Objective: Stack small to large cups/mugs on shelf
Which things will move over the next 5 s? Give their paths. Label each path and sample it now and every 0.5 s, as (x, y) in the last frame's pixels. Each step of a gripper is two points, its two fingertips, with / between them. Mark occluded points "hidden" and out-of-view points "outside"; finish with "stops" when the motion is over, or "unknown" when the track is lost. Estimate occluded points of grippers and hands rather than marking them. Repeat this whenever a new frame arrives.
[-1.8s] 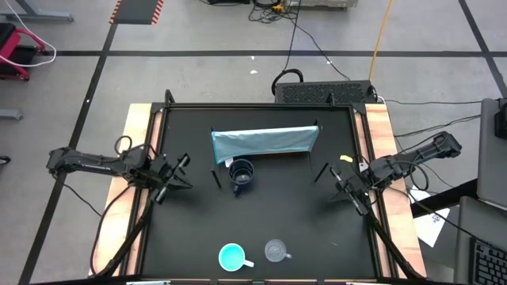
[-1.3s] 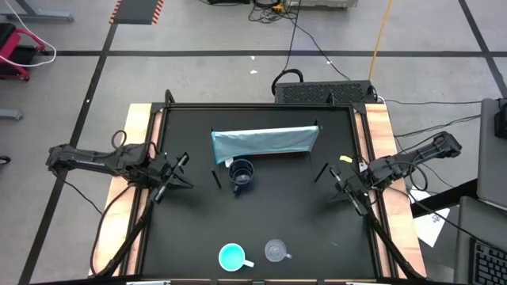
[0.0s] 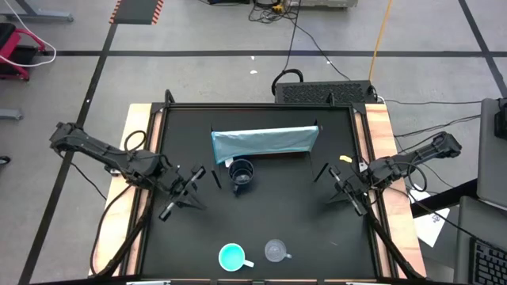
left gripper: (204, 209)/(205, 207) (207, 217)/(209, 216) (210, 226)/(212, 224) (216, 240)/(218, 239) (222, 256)/(224, 255) (229, 252)/(232, 250) (244, 232)/(245, 230) (246, 232)/(247, 230) (241, 233)/(242, 232) (231, 232)/(233, 231) (224, 233)/(226, 232)

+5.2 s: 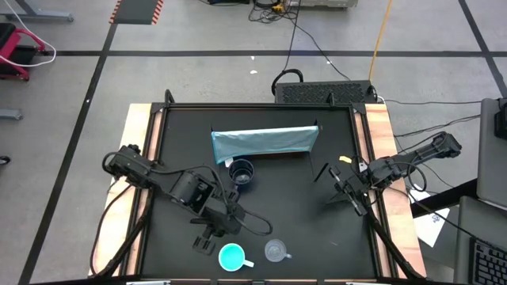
left gripper: (221, 234)/(223, 233) (221, 237)/(223, 235) (221, 239)/(223, 237) (226, 251)/(228, 249) (225, 253)/(227, 251) (227, 251)/(231, 248) (226, 251)/(235, 245) (225, 253)/(240, 243) (225, 255)/(242, 244) stops

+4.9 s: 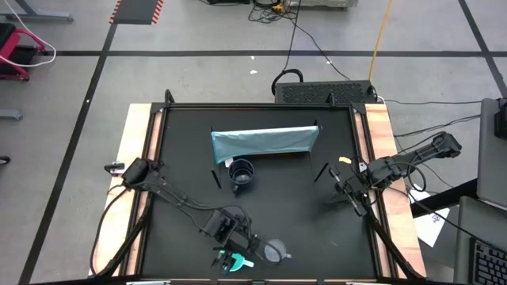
teal mug: (233, 257) (233, 257) (233, 257) (233, 257) (233, 257) (233, 257) (233, 258) (231, 257) (229, 257) (230, 253) (232, 244)
left gripper: (227, 259)/(243, 248) (227, 259)/(243, 248) (227, 259)/(243, 248) (230, 256)/(240, 249) (234, 253)/(238, 249) (234, 253)/(238, 250) (233, 254)/(237, 251) (232, 253)/(236, 250) (231, 252)/(235, 249) (232, 247)/(236, 244) (235, 238)/(239, 235)

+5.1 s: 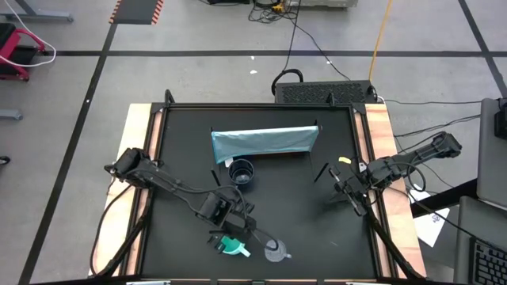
teal mug: (233, 241) (239, 234) (242, 228) (245, 225) (249, 219) (253, 209) (256, 199) (252, 187) (248, 177) (241, 170) (239, 165)
left gripper: (235, 236)/(239, 233) (242, 229)/(246, 225) (245, 222)/(249, 218) (248, 218)/(252, 215) (252, 213)/(256, 210) (256, 203)/(260, 199) (259, 192)/(263, 189) (255, 180)/(259, 177) (249, 170)/(253, 167) (242, 163)/(246, 160) (240, 157)/(244, 154)

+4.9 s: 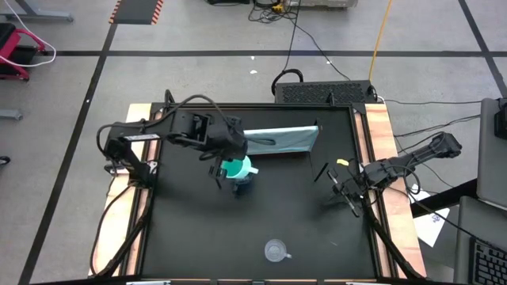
teal mug: (236, 164) (253, 168) (261, 175) (263, 183) (266, 191) (267, 195) (266, 198) (265, 201) (266, 201) (266, 206) (261, 212)
left gripper: (237, 157)/(240, 154) (254, 160)/(257, 157) (262, 168)/(266, 165) (266, 176)/(269, 173) (269, 185)/(273, 182) (270, 190)/(274, 187) (269, 193)/(273, 190) (269, 196)/(273, 193) (269, 196)/(273, 193) (269, 201)/(273, 198) (265, 207)/(269, 204)

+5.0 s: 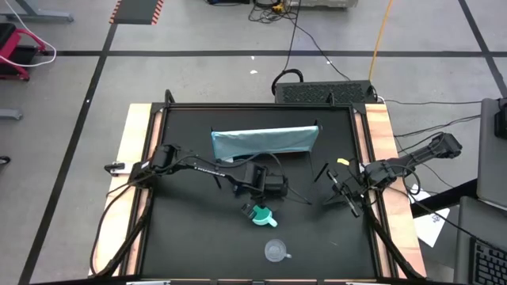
left gripper: (265, 207)/(269, 204) (265, 207)/(269, 204) (259, 207)/(271, 199) (257, 208)/(274, 197) (259, 207)/(276, 196) (261, 207)/(279, 196) (261, 205)/(279, 194) (259, 205)/(277, 194) (245, 193)/(260, 181) (229, 179)/(240, 164) (212, 165)/(219, 148)

